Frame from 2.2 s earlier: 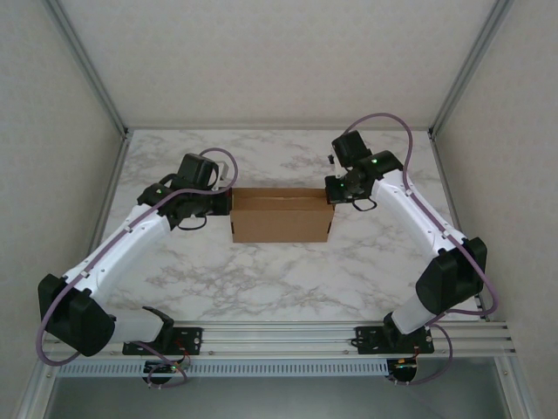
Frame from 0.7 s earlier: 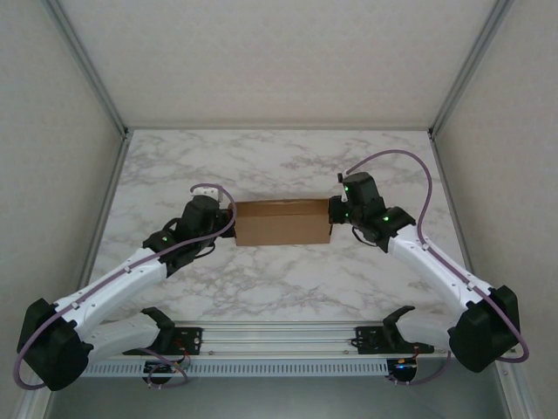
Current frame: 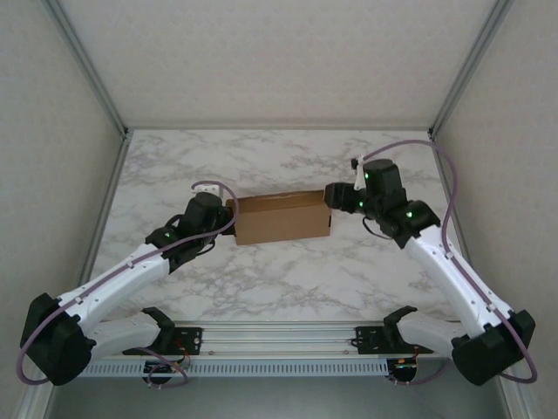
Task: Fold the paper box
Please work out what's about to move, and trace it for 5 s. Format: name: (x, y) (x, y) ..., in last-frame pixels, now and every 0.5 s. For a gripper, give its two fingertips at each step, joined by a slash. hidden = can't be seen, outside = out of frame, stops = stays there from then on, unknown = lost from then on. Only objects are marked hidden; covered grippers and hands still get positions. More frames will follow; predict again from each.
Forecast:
robot's left gripper: (227, 210)/(227, 210) (231, 212)/(231, 212) (224, 214)/(235, 214) (215, 208)/(232, 206) (226, 213)/(239, 208) (227, 218)/(236, 213) (226, 217)/(235, 212) (224, 218)/(234, 213) (214, 209)/(226, 201) (221, 217)/(229, 211) (222, 215)/(229, 210)
robot's right gripper: (329, 191)/(348, 192) (329, 188)/(343, 192) (330, 199)/(339, 202) (330, 199)/(340, 202) (330, 199)/(340, 202) (330, 201)/(343, 206) (334, 197)/(344, 201) (332, 206)/(341, 210) stops

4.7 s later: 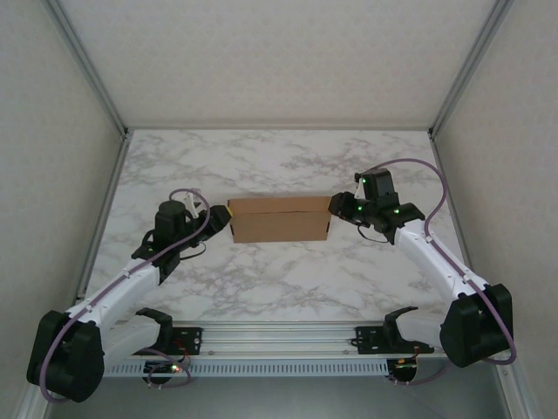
brown cardboard box: (280, 219) (280, 220) (280, 220) (281, 223) (284, 232) (284, 235) (284, 220) (283, 208) (280, 205) stops
robot's left gripper: (222, 216)/(229, 211) (222, 212)/(229, 208) (226, 207)/(229, 206) (227, 221)/(229, 220) (227, 259)/(230, 256) (223, 239)/(234, 233) (230, 235)/(240, 230) (236, 204)/(246, 199) (218, 177)/(243, 168) (147, 189)/(179, 180) (148, 212)/(178, 204)
robot's right gripper: (332, 206)/(340, 209) (329, 208)/(338, 212) (329, 205)/(332, 206) (331, 223)/(333, 224) (334, 253)/(339, 254) (331, 243)/(343, 247) (322, 232)/(332, 235) (322, 210)/(331, 214) (324, 187)/(351, 196) (352, 188)/(386, 186) (364, 213)/(393, 214)

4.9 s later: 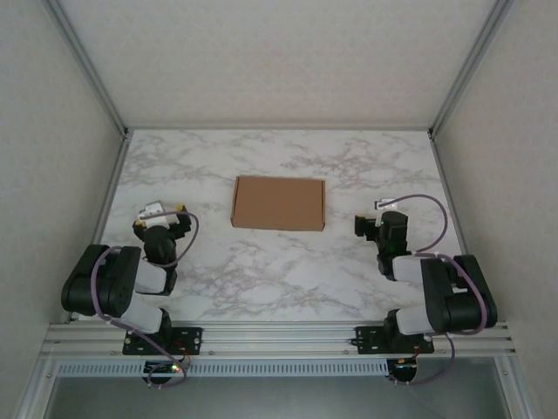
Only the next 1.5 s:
robot's left gripper: (146, 215)/(176, 206) (146, 202)/(176, 195) stops
robot's right gripper: (363, 216)/(393, 216) (362, 202)/(390, 203) stops

